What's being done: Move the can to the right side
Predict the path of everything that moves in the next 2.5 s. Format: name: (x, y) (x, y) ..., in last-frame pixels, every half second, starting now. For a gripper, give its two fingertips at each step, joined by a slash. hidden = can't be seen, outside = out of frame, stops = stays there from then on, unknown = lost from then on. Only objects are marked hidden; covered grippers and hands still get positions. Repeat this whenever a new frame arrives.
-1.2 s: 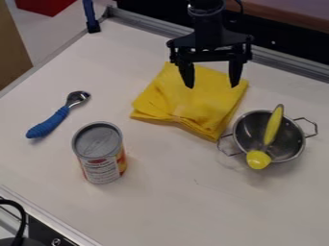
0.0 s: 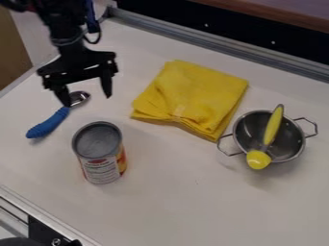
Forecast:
tin can with red and white label: (100, 153) (103, 159) (106, 166) (135, 177) (181, 192) (217, 215)
black robot gripper: (68, 107)/(108, 98) (71, 133)/(108, 117) (75, 159)/(107, 137) (103, 183)/(131, 155) (149, 204)/(171, 172) (184, 222)/(207, 188)

